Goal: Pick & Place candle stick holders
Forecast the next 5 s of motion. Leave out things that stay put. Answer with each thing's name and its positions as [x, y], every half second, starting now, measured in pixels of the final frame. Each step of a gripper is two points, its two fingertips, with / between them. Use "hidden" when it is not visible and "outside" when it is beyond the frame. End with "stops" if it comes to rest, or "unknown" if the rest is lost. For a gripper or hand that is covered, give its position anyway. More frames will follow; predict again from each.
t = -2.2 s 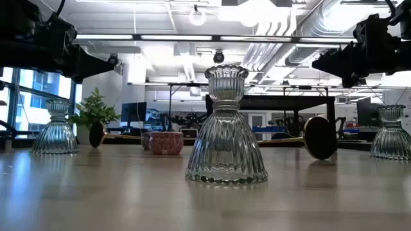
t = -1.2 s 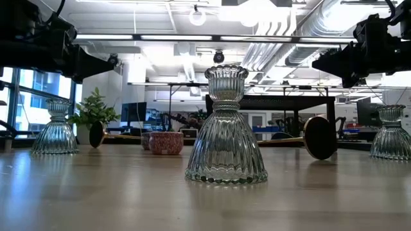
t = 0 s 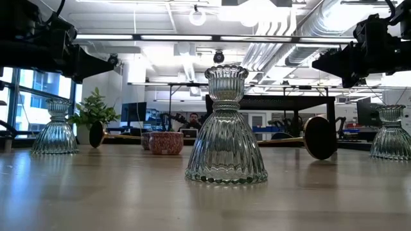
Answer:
ribbed glass candlestick holder: [392, 132] [392, 132] [392, 132] [392, 132] [392, 132] [392, 132] [392, 132] [392, 132] [392, 132] [388, 130] [384, 128]
robot's right gripper: [312, 66]/[312, 66] [312, 66]/[312, 66] [313, 52]/[313, 52] [317, 31]/[317, 31] [299, 43]/[299, 43] [298, 52]/[298, 52] [336, 65]/[336, 65] [373, 82]/[379, 86] [387, 96]/[395, 94] [399, 121]/[405, 118] [397, 128]/[400, 128]

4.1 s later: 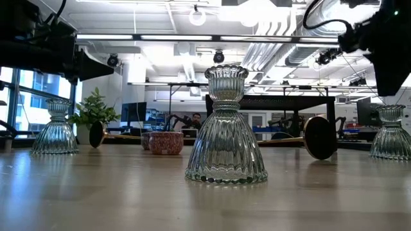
ribbed glass candlestick holder: [392, 132] [387, 130] [383, 128] [379, 126] [368, 132] [360, 133] [342, 104] [320, 67] [308, 73] [296, 80] [290, 84]
robot's left gripper: [113, 76]/[113, 76] [113, 71]/[113, 71] [113, 67]/[113, 67] [113, 66]/[113, 66] [113, 60]/[113, 60] [113, 59]/[113, 59] [113, 60]/[113, 60] [113, 60]/[113, 60] [113, 61]/[113, 61] [113, 64]/[113, 64] [113, 64]/[113, 64]
robot's right gripper: [385, 101]/[393, 99] [398, 126]/[403, 124] [396, 127]/[399, 126] [381, 119]/[385, 119] [369, 119]/[375, 119] [352, 122]/[362, 122] [354, 121]/[359, 121] [318, 45]/[322, 54] [281, 48]/[287, 50] [283, 75]/[289, 77] [283, 80]/[289, 81]

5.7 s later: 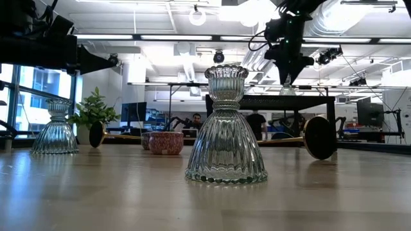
robot's right gripper: [284, 84]/[290, 85] [284, 85]/[290, 85] [285, 86]/[292, 87] [285, 86]/[292, 87] [285, 86]/[292, 87] [285, 86]/[292, 87] [285, 86]/[293, 87] [285, 86]/[293, 87] [286, 77]/[295, 78] [293, 50]/[298, 52] [290, 61]/[291, 61]

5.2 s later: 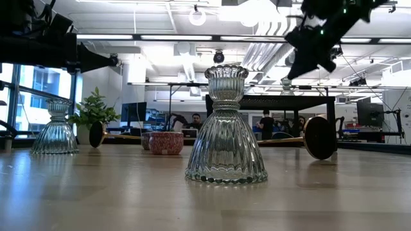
robot's left gripper: [113, 62]/[113, 62] [113, 62]/[113, 62] [113, 62]/[113, 62] [113, 62]/[113, 62] [113, 62]/[113, 62] [113, 62]/[113, 62] [113, 62]/[113, 62] [113, 65]/[113, 65] [126, 94]/[126, 94] [133, 110]/[134, 110] [121, 128]/[126, 129]
robot's right gripper: [288, 80]/[288, 80] [292, 92]/[292, 92] [293, 94]/[293, 94] [290, 92]/[290, 92] [293, 93]/[293, 93] [290, 92]/[290, 92] [286, 100]/[286, 100] [294, 91]/[294, 91] [291, 54]/[291, 54] [292, 40]/[292, 40] [294, 36]/[294, 36]

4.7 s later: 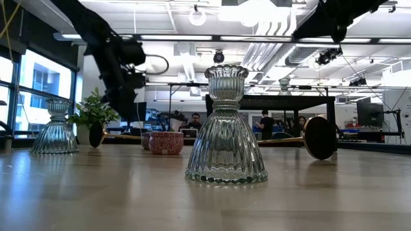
slim gold candlestick holder: [119, 136] [119, 136] [119, 136] [137, 94] [154, 51] [174, 41] [194, 38] [209, 37] [210, 39] [225, 36] [242, 43]
robot's left gripper: [129, 122]/[132, 121] [123, 128]/[128, 128] [113, 143]/[116, 144] [117, 130]/[118, 130] [155, 71]/[155, 71] [185, 29]/[185, 29] [220, 50]/[220, 50] [221, 47]/[221, 47] [220, 50]/[220, 49] [219, 68]/[220, 57] [203, 76]/[204, 70]
robot's right gripper: [293, 37]/[293, 37] [294, 36]/[294, 36] [294, 36]/[294, 36] [294, 36]/[294, 36] [293, 54]/[293, 54] [279, 30]/[279, 31] [236, 3]/[238, 19] outside/[219, 1] outside outside [253, 1]/[253, 2]

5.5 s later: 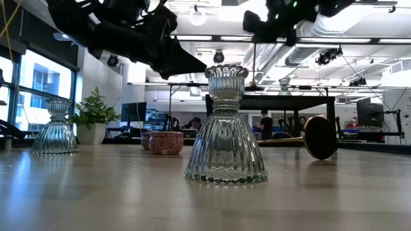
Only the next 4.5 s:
slim gold candlestick holder: [254, 56] [256, 65] stops
robot's left gripper: [205, 70]/[205, 69] [198, 71]/[198, 71] [197, 71]/[197, 71] [197, 72]/[197, 72] [197, 74]/[197, 74] [195, 78]/[195, 78] [171, 90]/[171, 90] [144, 102]/[146, 100] [153, 120]/[160, 116] [151, 127]/[158, 127]
robot's right gripper: [252, 42]/[252, 42] [254, 59]/[254, 59] [254, 60]/[255, 60] [253, 60]/[255, 60] [252, 60]/[259, 61] [252, 45]/[262, 48] [254, 40]/[255, 41] [265, 42]/[265, 42] stops

